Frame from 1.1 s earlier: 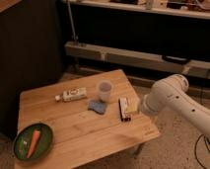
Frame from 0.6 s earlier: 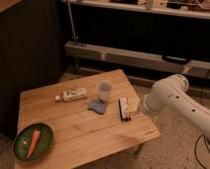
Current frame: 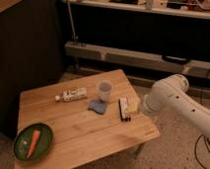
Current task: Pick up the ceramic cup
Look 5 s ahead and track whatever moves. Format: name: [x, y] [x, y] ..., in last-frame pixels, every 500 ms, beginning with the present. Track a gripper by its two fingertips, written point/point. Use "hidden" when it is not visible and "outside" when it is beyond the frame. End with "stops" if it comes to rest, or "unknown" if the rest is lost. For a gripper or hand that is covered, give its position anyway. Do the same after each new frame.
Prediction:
robot's right gripper: [149, 120]/[125, 114] [149, 120]/[125, 114] [146, 108]/[124, 102] [134, 93]/[113, 88] [129, 88]/[110, 84] [125, 86]/[106, 83] [123, 87]/[104, 83] [120, 88]/[104, 85] [116, 90]/[105, 88] [113, 93]/[104, 92] [112, 90]/[110, 90]

